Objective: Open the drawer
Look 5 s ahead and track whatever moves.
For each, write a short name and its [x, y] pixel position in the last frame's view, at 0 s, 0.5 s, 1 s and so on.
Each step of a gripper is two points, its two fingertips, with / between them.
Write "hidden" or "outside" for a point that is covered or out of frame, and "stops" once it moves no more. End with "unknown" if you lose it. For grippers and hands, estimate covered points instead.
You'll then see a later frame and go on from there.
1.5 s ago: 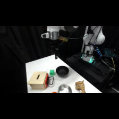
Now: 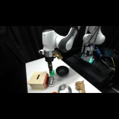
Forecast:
red-fronted drawer with black handle: [42, 81] [42, 81] [42, 81] [42, 81] [43, 81] [47, 81] [51, 81] [54, 80] [57, 80] [59, 79] [59, 79]
wooden box with slot: [38, 80] [38, 80] [38, 80] [38, 80] [38, 80] [40, 81] [43, 82] [47, 82] [50, 82] [53, 81] [52, 81]
black bowl: [62, 71] [62, 71] [62, 71] [62, 71] [62, 71] [64, 71] [66, 70] [68, 69] [69, 68] stops
gripper: [49, 66]/[50, 72] [50, 71]/[50, 78] [51, 73]/[51, 80] [52, 74]/[51, 80] [52, 75]/[52, 81] [56, 75]/[56, 81] [59, 74]/[60, 80] [61, 73]/[63, 79] [63, 71]/[65, 77] [63, 70]/[66, 76] [62, 66]/[65, 72]

